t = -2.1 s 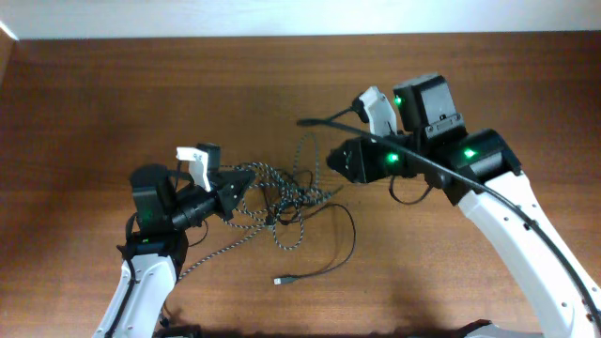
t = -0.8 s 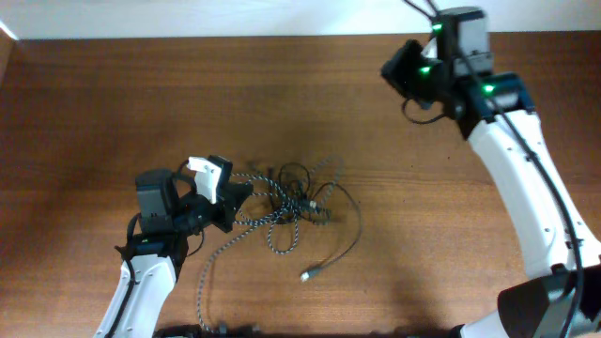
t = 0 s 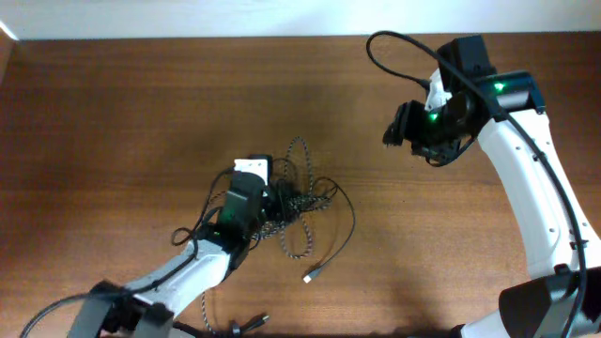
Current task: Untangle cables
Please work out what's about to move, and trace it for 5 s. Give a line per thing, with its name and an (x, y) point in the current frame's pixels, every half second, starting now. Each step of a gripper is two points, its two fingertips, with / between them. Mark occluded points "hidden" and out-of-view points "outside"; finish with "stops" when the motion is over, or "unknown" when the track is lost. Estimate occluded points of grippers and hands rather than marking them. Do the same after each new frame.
black-and-white braided cable: (276, 214) (225, 214) (229, 229) (233, 231) (235, 225) (238, 218) (251, 224) (263, 230) (264, 228) (264, 228) (240, 177)
thin black cable: (307, 199) (261, 186) (254, 195) (252, 198) (253, 197) (253, 196) (261, 200) (268, 204) (267, 204) (267, 204) (239, 139)
robot's left gripper: (267, 185)/(293, 185) (217, 174)/(234, 153) (200, 165)/(251, 169) (206, 204)/(257, 211) (251, 173)/(289, 159) (255, 160)/(296, 151) (268, 180)/(305, 177) (299, 180)/(300, 132) (182, 178)/(223, 152) (255, 211)/(296, 206) (232, 133)/(233, 132)
robot's right gripper: (386, 138)/(412, 149) (372, 147)/(406, 159) (368, 162)/(404, 174) (370, 160)/(409, 173) (373, 165)/(413, 177) (377, 166)/(419, 176) (378, 170)/(423, 181) (380, 169)/(426, 180) (383, 172)/(428, 182) (434, 170)/(477, 193) (414, 171)/(452, 190)

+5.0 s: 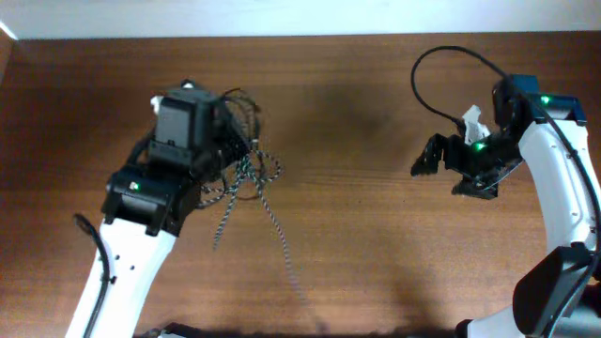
black-and-white braided cable: (240, 177) (283, 165) (279, 163) (271, 156) (267, 151) (272, 159) (273, 163) (269, 166) stops
thin black cable: (239, 139) (299, 156) (298, 151) (296, 137) (297, 128) (296, 142) (303, 146) (294, 147) (289, 146) stops
robot's left gripper: (232, 133)/(233, 132) (293, 146)/(293, 147) (297, 150)/(298, 150) (290, 169)/(291, 172) (268, 140)/(268, 140) (277, 155)/(277, 156) (283, 165)/(284, 165) (260, 158)/(261, 158) (263, 160)/(264, 160) (264, 160)/(265, 161) (271, 163)/(271, 163)
robot's right gripper: (414, 171)/(452, 190) (334, 156)/(346, 146) (304, 136)/(312, 135) (468, 113)/(481, 123) (404, 134)/(422, 143) (303, 153)/(315, 154) (347, 157)/(347, 157) (323, 154)/(331, 156) (298, 153)/(305, 156) (302, 163)/(310, 167) (304, 151)/(308, 153)

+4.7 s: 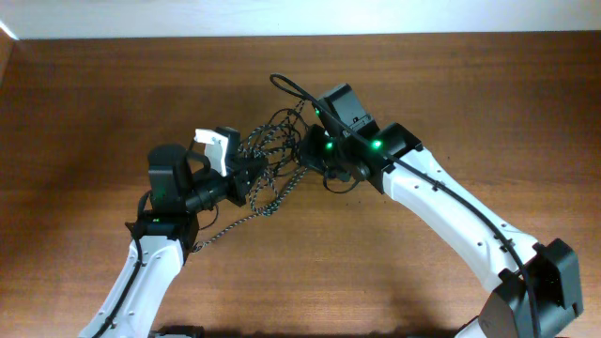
black-and-white braided cable: (270, 165) (268, 167) (273, 167) (269, 167) (267, 168) (266, 170) (266, 171) (268, 174) (269, 180) (263, 180) (272, 175)
thin black cable: (289, 146) (289, 148) (297, 163) (291, 163) (290, 165) (289, 165) (287, 165) (289, 165) (287, 158) (279, 147) (280, 146)
robot's left gripper: (265, 161)/(265, 161) (269, 164)/(270, 164) (268, 169)/(269, 169) (261, 164)/(262, 165) (261, 167)/(262, 168) (261, 170)/(262, 170) (261, 170)/(262, 171) (262, 171)/(262, 171) (263, 174)/(264, 174) (244, 162)/(245, 161) (264, 163)/(264, 162)
robot's right gripper: (300, 155)/(308, 159) (301, 152)/(301, 152) (360, 80)/(364, 85) (308, 150)/(321, 149) (293, 151)/(293, 151) (318, 151)/(332, 150) (291, 163)/(305, 164) (331, 143)/(350, 144) (452, 132)/(452, 132) (340, 128)/(356, 130) (307, 142)/(307, 142)

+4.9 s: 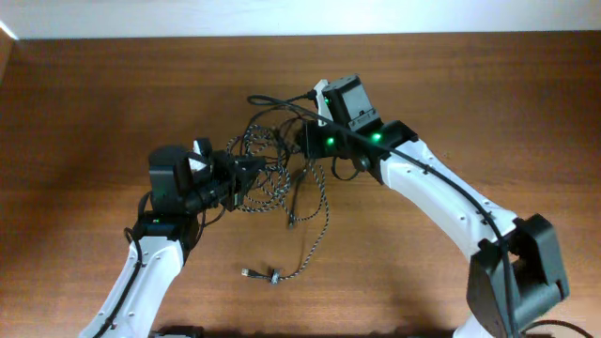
black-and-white braided cable: (275, 182) (258, 148) (263, 182) (271, 203) (275, 205) (281, 200) (307, 175) (334, 151) (338, 140) (310, 149) (282, 158)
thin black cable: (280, 150) (278, 128) (269, 148) (264, 160) (263, 163) (269, 162) (298, 158) (326, 153) (330, 154) (295, 164) (260, 174)
robot's left gripper: (262, 162)/(262, 161) (209, 165)/(210, 164) (256, 134)/(257, 134) (246, 183)/(245, 182) (248, 184)/(248, 183) (237, 197)/(237, 196) (265, 151)/(265, 152) (276, 161)/(277, 162) (241, 164)/(274, 173) (284, 143)/(299, 132) (188, 176)/(188, 176)
robot's right gripper: (296, 138)/(306, 137) (489, 130)/(490, 130) (313, 147)/(343, 142) (287, 178)/(318, 165) (278, 174)/(285, 169) (313, 142)/(313, 142) (406, 121)/(428, 121) (297, 156)/(311, 144) (398, 100)/(398, 100) (336, 120)/(336, 120) (387, 120)/(395, 122)

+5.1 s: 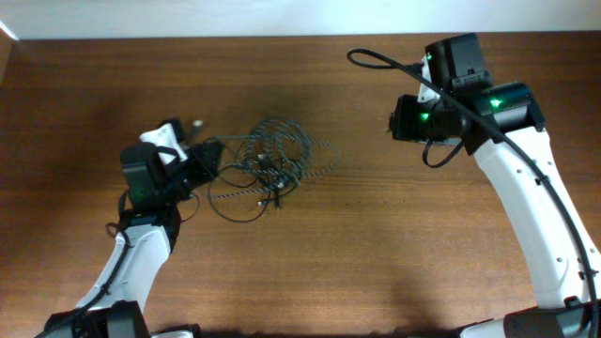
black-and-white braided cable: (276, 160) (291, 154) (338, 124) (345, 129) (351, 133) (280, 210) (280, 235) (277, 215) (275, 196) (266, 189) (259, 189)
thin black cable: (254, 177) (276, 151) (299, 124) (308, 127) (317, 130) (274, 223) (280, 246) (278, 238) (276, 230) (271, 226) (269, 225)
robot's left gripper: (214, 149)/(214, 149) (243, 146)/(243, 146) (247, 158)/(262, 153) (275, 152)/(312, 160) (281, 144)/(305, 166) (274, 143)/(284, 184) (283, 156)/(289, 204) (250, 151)/(250, 151) (261, 153)/(261, 153) (245, 159)/(245, 159) (245, 157)/(245, 157)
robot's right gripper: (392, 123)/(410, 126) (303, 170)/(335, 160) (350, 118)/(351, 118) (348, 144)/(348, 144) (346, 124)/(347, 124) (313, 209)/(313, 209) (315, 223)/(315, 222) (356, 154)/(359, 152) (363, 145)/(403, 149) (331, 171)/(344, 153) (275, 180)/(278, 158)

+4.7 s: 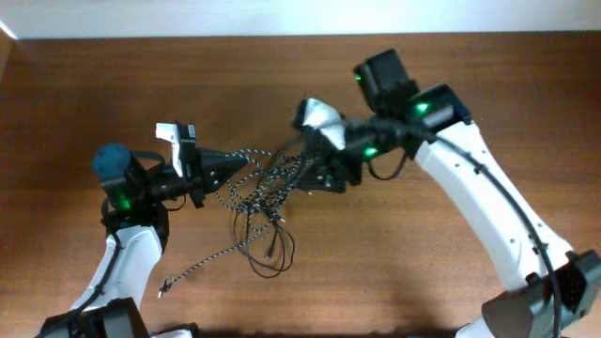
black-and-white braided cable: (261, 190) (258, 188) (255, 186) (273, 195) (277, 197) (285, 178) (291, 150) (271, 134) (252, 130) (281, 134) (302, 140)
thin black cable: (268, 225) (270, 225) (273, 225) (286, 219) (288, 218) (293, 200) (299, 178) (288, 170) (275, 164) (290, 154) (302, 141)
robot's left gripper: (246, 160)/(246, 160) (246, 161)/(246, 161) (247, 163)/(247, 163) (245, 165)/(245, 165) (244, 163)/(245, 164) (239, 167)/(253, 171) (273, 171)/(275, 172) (245, 149)/(245, 148) (245, 150)/(245, 149) (232, 178)/(246, 154) (285, 148)/(317, 160)
robot's right gripper: (299, 184)/(303, 158) (283, 167)/(285, 153) (293, 131)/(293, 130) (450, 26)/(454, 24) (307, 159)/(320, 136) (285, 147)/(286, 147) (292, 84)/(292, 84) (350, 110)/(381, 101) (282, 136)/(294, 128) (411, 108)/(411, 108) (334, 123)/(334, 123)

